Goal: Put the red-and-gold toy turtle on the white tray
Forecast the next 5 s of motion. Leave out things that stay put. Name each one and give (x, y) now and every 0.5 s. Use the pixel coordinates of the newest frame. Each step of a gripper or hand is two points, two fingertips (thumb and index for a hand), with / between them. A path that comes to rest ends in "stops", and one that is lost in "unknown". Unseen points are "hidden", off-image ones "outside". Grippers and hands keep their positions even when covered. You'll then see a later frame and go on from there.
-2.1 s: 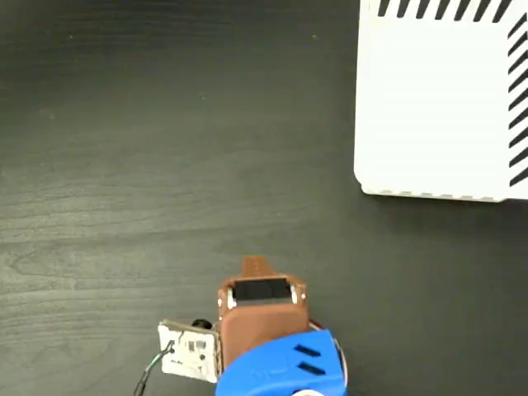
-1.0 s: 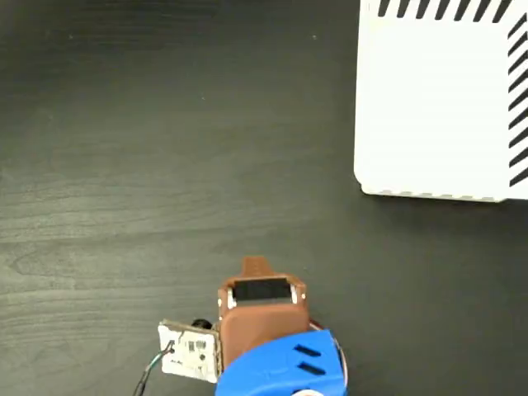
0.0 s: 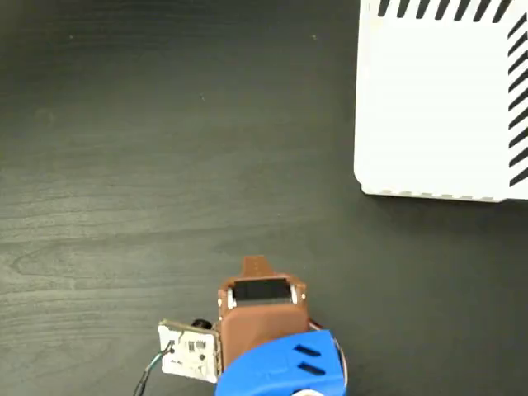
red-and-gold toy turtle: hidden hidden hidden hidden hidden hidden hidden hidden hidden (285, 105) (145, 78)
human hand: outside outside outside outside outside outside outside outside outside (273, 129)/(205, 73) (213, 101)/(71, 41)

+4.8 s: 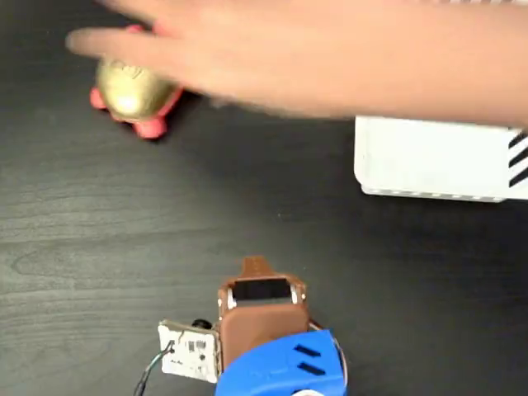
brown robot gripper: (255, 257)/(255, 264) (255, 257)/(255, 264) (255, 257)/(255, 264) (255, 257)/(255, 264) (255, 257)/(255, 264) (255, 258)/(255, 264) (253, 247)/(253, 254) (240, 205)/(241, 211) (226, 162)/(228, 169) (185, 105)/(191, 117) (145, 61)/(167, 92)

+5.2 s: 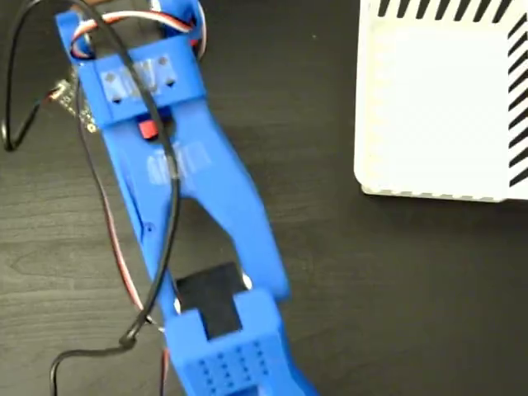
red-and-gold toy turtle: (145, 78) (145, 78) (145, 78) (145, 78) (147, 77) (152, 76) (153, 70) (272, 45) (430, 54) (446, 52) (456, 64)
brown robot gripper: (134, 48)/(163, 89) (130, 48)/(167, 97) (126, 48)/(171, 105) (125, 50)/(173, 109) (127, 52)/(171, 108) (134, 53)/(170, 105) (137, 47)/(171, 100) (266, 19)/(274, 82) (433, 27)/(414, 94) (452, 25)/(433, 88) (462, 37)/(443, 96)

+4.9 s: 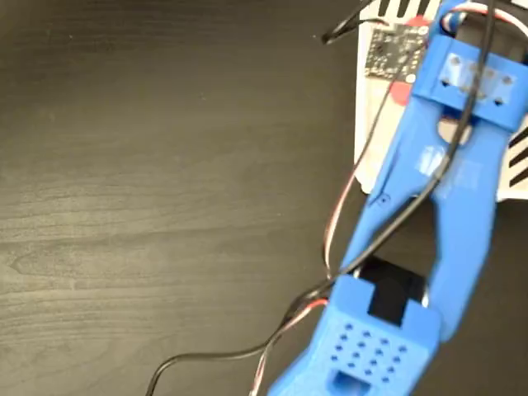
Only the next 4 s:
red-and-gold toy turtle: (455, 63) (456, 66) (445, 81) (440, 84) stops
brown robot gripper: (462, 36)/(443, 96) (463, 39)/(444, 98) (466, 28)/(445, 102) (464, 18)/(441, 92) (289, 58)/(289, 103) (218, 165)/(221, 177) (236, 245)/(237, 253) (238, 256)/(239, 262) (238, 256)/(239, 262)

